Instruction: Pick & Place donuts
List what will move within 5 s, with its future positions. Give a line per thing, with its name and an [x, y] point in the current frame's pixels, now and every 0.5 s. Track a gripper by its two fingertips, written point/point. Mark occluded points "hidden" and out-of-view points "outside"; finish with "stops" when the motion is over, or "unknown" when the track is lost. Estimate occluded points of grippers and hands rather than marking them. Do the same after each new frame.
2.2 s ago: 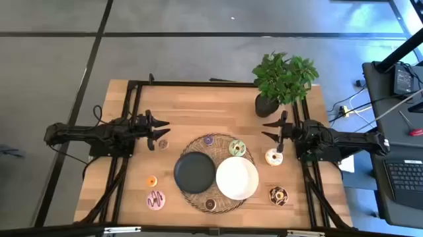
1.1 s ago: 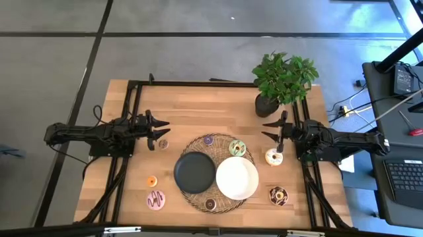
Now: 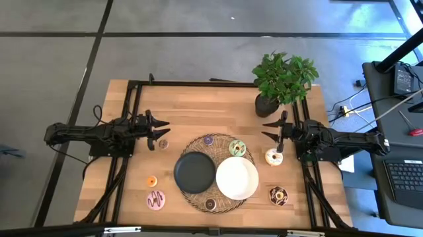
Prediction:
small brown sprinkled donut: [163, 144] [163, 144] [163, 144] [163, 144] [163, 144] [163, 144] [163, 144] hidden hidden [170, 143] [190, 151]
robot's left gripper: [170, 124]/[171, 130] [170, 124]/[171, 130] [170, 124]/[171, 130] [170, 124]/[171, 130] [170, 124]/[171, 130] [169, 121]/[170, 126] [161, 129]/[164, 133] [158, 141]/[161, 144] [160, 142]/[163, 145] [171, 140]/[171, 140] [194, 154]/[194, 154]

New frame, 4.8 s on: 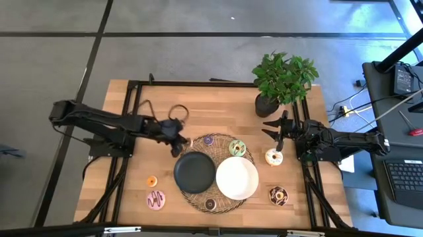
small brown sprinkled donut: [188, 143] [193, 163] [194, 167] stops
robot's left gripper: [187, 142]/[187, 143] [194, 164]/[194, 164] [193, 166]/[194, 166] [192, 165]/[192, 166] [191, 163]/[192, 167] [208, 139]/[209, 142] [208, 136]/[210, 140] [206, 133]/[210, 139] [205, 134]/[208, 140] [205, 138]/[208, 142] [204, 139]/[204, 139]

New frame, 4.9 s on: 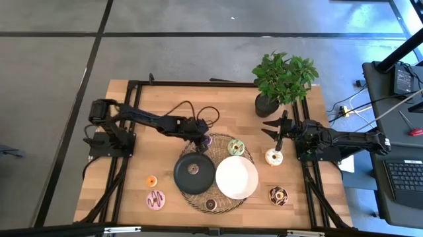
small purple donut: [206, 140] [198, 161] [190, 181] stops
robot's left gripper: [205, 138]/[206, 139] [195, 168]/[195, 168] [189, 179]/[189, 180] [190, 177]/[190, 178] [190, 177]/[190, 178] [188, 174]/[190, 178] [162, 172]/[165, 175] [148, 176]/[151, 178] stops

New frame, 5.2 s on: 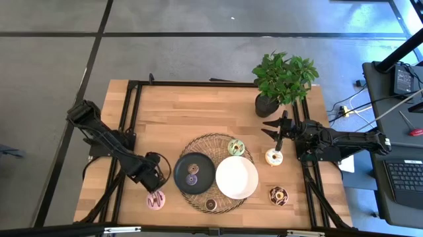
robot's left gripper: [151, 174]/[151, 174] [187, 163]/[187, 163] [205, 172]/[205, 172] [203, 174]/[203, 174] [203, 172]/[203, 173] [202, 173]/[202, 173] [202, 172]/[202, 173] [201, 172]/[201, 174] [199, 168]/[200, 172] [199, 169]/[199, 174] [200, 151]/[201, 156]

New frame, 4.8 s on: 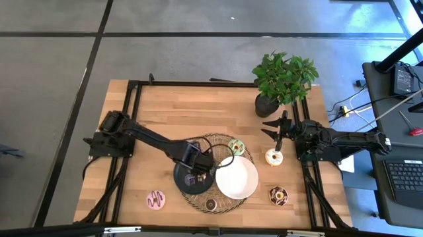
green iced donut: [236, 147] [236, 147] [236, 147] [236, 147] [236, 147] [236, 147] [236, 145] [235, 146] [236, 161] [236, 164] [236, 166]
robot's left gripper: [201, 164]/[201, 169] [194, 138]/[196, 143] [195, 121]/[197, 126] [204, 145]/[202, 150] [199, 140]/[199, 145] stops
robot's right gripper: [261, 129]/[262, 123] [261, 129]/[262, 123] [261, 127]/[263, 122] [257, 131]/[259, 125] [248, 139]/[249, 134] [237, 146]/[238, 141] [235, 144]/[236, 140] [235, 139]/[235, 138] [237, 156]/[237, 156] [237, 161]/[237, 160] [237, 163]/[237, 161]

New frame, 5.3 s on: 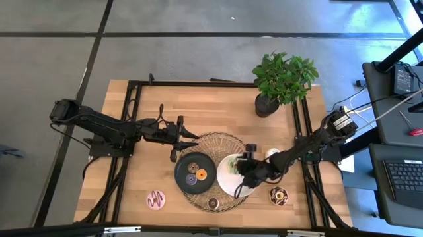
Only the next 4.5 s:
white sprinkled donut: [274, 157] [274, 157] [274, 157] [273, 157] [273, 157] [272, 158] [272, 158] [262, 167] [252, 176] [243, 184]
robot's right gripper: [236, 164]/[237, 158] [261, 165]/[263, 157] [274, 165]/[278, 157] [272, 164]/[274, 157] [271, 165]/[272, 160] [271, 165]/[271, 161] [270, 163]/[270, 163] [248, 181]/[248, 180] [241, 191]/[241, 190] [243, 194]/[242, 191]

